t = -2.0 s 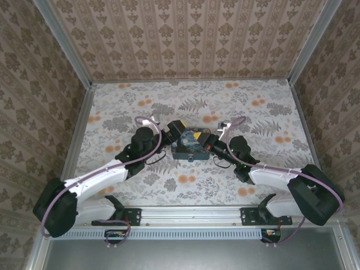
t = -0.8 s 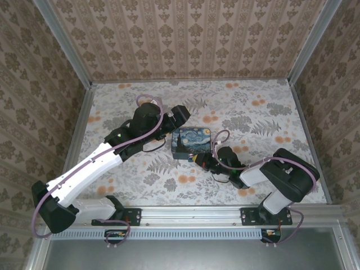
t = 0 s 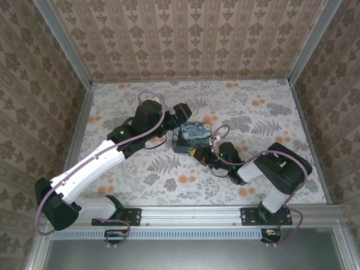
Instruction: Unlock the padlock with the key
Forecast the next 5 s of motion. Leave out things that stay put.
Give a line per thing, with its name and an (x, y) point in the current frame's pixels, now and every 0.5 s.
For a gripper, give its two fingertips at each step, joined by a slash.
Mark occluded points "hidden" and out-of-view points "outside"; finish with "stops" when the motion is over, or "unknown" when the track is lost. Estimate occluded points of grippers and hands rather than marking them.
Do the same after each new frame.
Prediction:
blue Starry Night tin box: (192, 138) (192, 138) (192, 137) (193, 134) (194, 132) (196, 130) (198, 128) stops
small blue padlock: (191, 153) hidden hidden hidden (195, 147) hidden hidden hidden hidden hidden hidden
robot's left gripper: (173, 121)/(189, 111) (165, 145)/(181, 141) (186, 148)/(198, 151) (186, 155)/(197, 159) (190, 150)/(200, 155) (191, 146)/(201, 150) (193, 141)/(202, 143) (195, 142)/(203, 144) (195, 142)/(203, 144) (194, 140)/(201, 140) (194, 141)/(200, 141)
robot's right gripper: (191, 153)/(191, 153) (199, 142)/(199, 142) (197, 135)/(198, 135) (199, 132)/(199, 133) (198, 131)/(199, 131) stops

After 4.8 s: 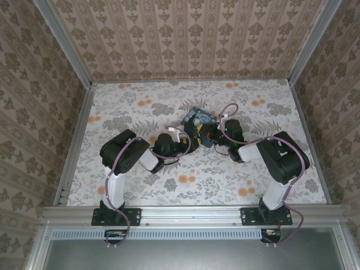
small silver keys on ring: (198, 134) (198, 134) (198, 133) (198, 133) (199, 132) (202, 133) (205, 134) (208, 145) (209, 161) stops
robot's left gripper: (193, 141)/(200, 141) (193, 142)/(199, 142) (195, 140)/(201, 140) (194, 139)/(200, 139) (195, 139)/(200, 138) (196, 139)/(198, 139) (196, 138)/(197, 138) (189, 140)/(190, 140) (192, 144)/(192, 143) (195, 146)/(195, 146) (197, 147)/(198, 146)
robot's right gripper: (199, 128)/(199, 128) (199, 127)/(199, 128) (199, 127)/(199, 127) (199, 127)/(199, 127) (200, 126)/(200, 127) (200, 126)/(200, 126) (202, 127)/(202, 127) (208, 140)/(208, 140) (209, 160)/(209, 160) (206, 159)/(207, 160) (206, 156)/(206, 157)

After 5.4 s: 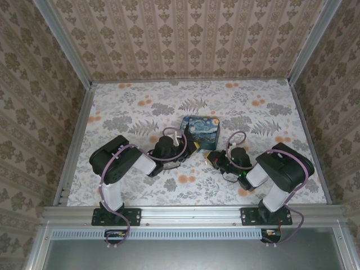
blue Starry Night tin box: (199, 133) (200, 133) (200, 133) (200, 132) (200, 130) (200, 128) (198, 125) (196, 125) stops
small silver keys on ring: (206, 159) (205, 157) (205, 157) (205, 156) (206, 154) (206, 152) (204, 143) (203, 142) (202, 142) stops
robot's left gripper: (198, 147)/(198, 147) (199, 147)/(199, 147) (199, 146)/(200, 146) (199, 146)/(200, 146) (200, 145)/(200, 144) (200, 142)/(201, 141) (200, 137)/(200, 137) (198, 137)/(198, 136) (198, 134)/(198, 134) (198, 138)/(198, 137) (198, 138)/(198, 138)
robot's right gripper: (205, 155)/(206, 156) (205, 153)/(205, 153) (205, 152)/(205, 153) (205, 152)/(205, 152) (205, 151)/(205, 151) (206, 147)/(206, 147) (205, 141)/(205, 141) (204, 140)/(204, 141) (203, 137)/(203, 138) (202, 138)/(202, 139) (200, 137)/(201, 140)

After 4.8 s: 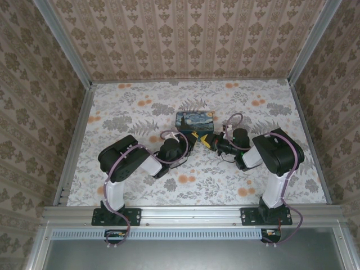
blue Starry Night tin box: (195, 124) (197, 128) (201, 134) stops
small blue padlock: (196, 136) (198, 140) (200, 149) (201, 150) (201, 150) (200, 150) (200, 150) hidden hidden hidden hidden
small silver keys on ring: (200, 141) (201, 144) (204, 152) (204, 154) (204, 154) hidden hidden hidden hidden hidden hidden
robot's left gripper: (197, 138)/(198, 137) (199, 141)/(199, 140) (200, 149)/(200, 149) stops
robot's right gripper: (201, 138)/(201, 139) (202, 140)/(205, 148) (206, 142)/(210, 149) (209, 146)/(215, 149) (211, 155)/(217, 155) (206, 159)/(213, 156) (203, 159)/(211, 155) (203, 158)/(208, 155) (203, 155)/(207, 153) (204, 153)/(204, 153) (200, 151)/(208, 149)

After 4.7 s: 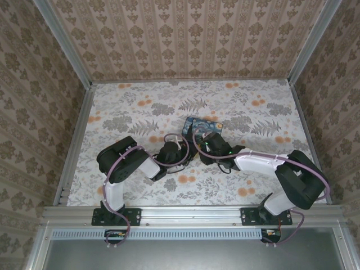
blue Starry Night tin box: (201, 136) (201, 136) (200, 136) (195, 132) stops
robot's left gripper: (199, 150)/(200, 149) (200, 152)/(200, 151) (199, 153)/(199, 152) (194, 163)/(198, 159) (183, 151)/(191, 147) (164, 136)/(176, 133) (156, 126)/(174, 124) (157, 129)/(176, 127) (161, 132)/(180, 131) (161, 132)/(179, 131) (162, 130)/(180, 127)
robot's right gripper: (202, 154)/(207, 153) (200, 151)/(208, 150) (200, 150)/(207, 150) (199, 138)/(207, 139) (202, 140)/(210, 142) (207, 139)/(223, 140) (217, 136)/(233, 139) (212, 143)/(224, 145) (208, 150)/(214, 151) (204, 149)/(209, 149) (202, 149)/(207, 149)

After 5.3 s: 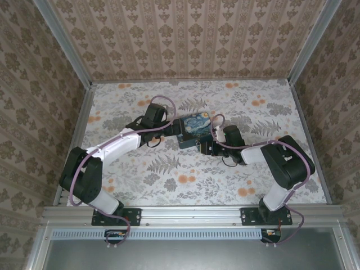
small blue padlock: (200, 148) (200, 148) (200, 148) (200, 148) (201, 148) (202, 149) (204, 149) (205, 148) (207, 147) (208, 145) (209, 143)
small silver keys on ring: hidden hidden hidden (200, 154) (201, 155) (201, 156) (202, 156) (203, 155) (204, 154) (205, 152) (206, 150)
robot's left gripper: (163, 129)/(181, 126) (163, 129)/(181, 126) (162, 129)/(180, 126) (162, 129)/(180, 126) (166, 129)/(184, 129) (168, 130)/(187, 133) (170, 132)/(189, 137) (172, 132)/(191, 137) (173, 132)/(192, 137) stops
robot's right gripper: (200, 148)/(205, 148) (198, 148)/(203, 148) (198, 149)/(202, 148) (199, 149)/(201, 148) (200, 149)/(201, 149) (202, 151)/(203, 151) (204, 151)/(204, 151) (206, 150)/(206, 150) (207, 148)/(207, 148) (208, 147)/(208, 147) (210, 143)/(211, 143)

